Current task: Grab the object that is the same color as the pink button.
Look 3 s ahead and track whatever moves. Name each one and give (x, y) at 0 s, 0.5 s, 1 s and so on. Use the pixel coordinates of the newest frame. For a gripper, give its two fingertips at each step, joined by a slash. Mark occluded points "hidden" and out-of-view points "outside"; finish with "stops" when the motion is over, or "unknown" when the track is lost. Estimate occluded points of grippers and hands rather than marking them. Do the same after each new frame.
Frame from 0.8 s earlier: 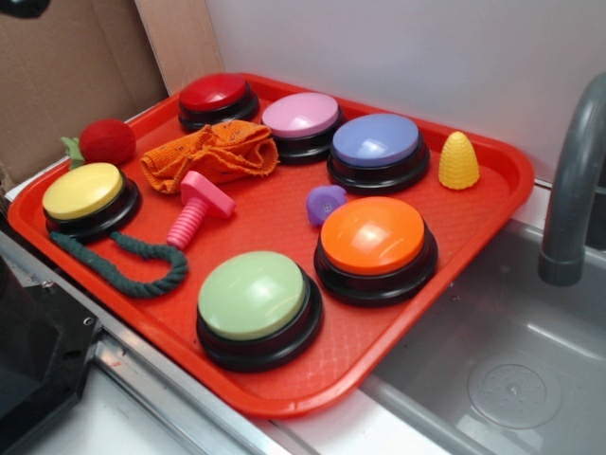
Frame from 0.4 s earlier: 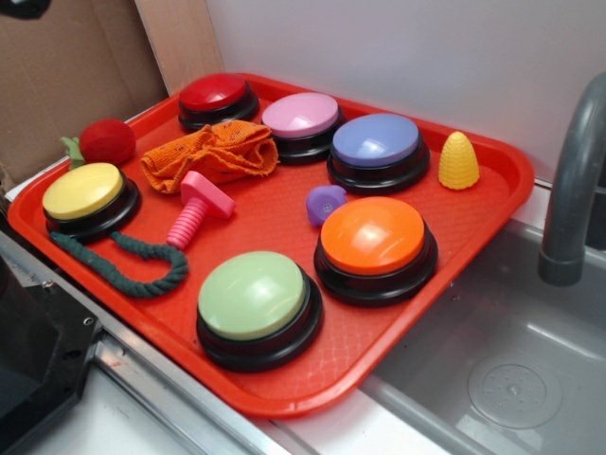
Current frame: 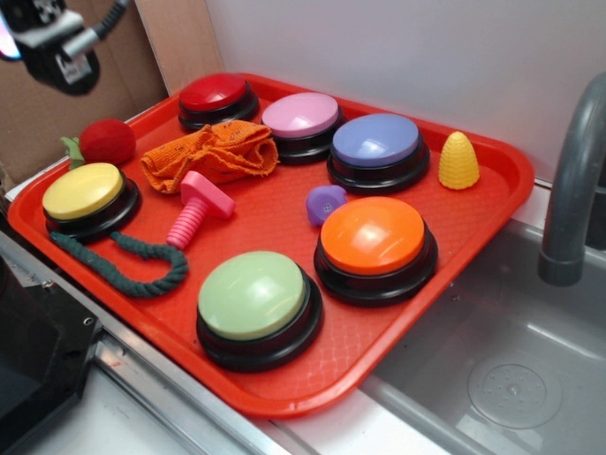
pink plastic toy bolt: (200, 208) (200, 208) (200, 207) (202, 206) (189, 182) (168, 131) (145, 50)
robot's right gripper: (26, 56)/(79, 80) (100, 140)/(165, 162) (161, 201)/(225, 220) (186, 217)/(233, 227) (190, 220)/(221, 228) (163, 152)/(193, 161) (133, 29)/(164, 30)

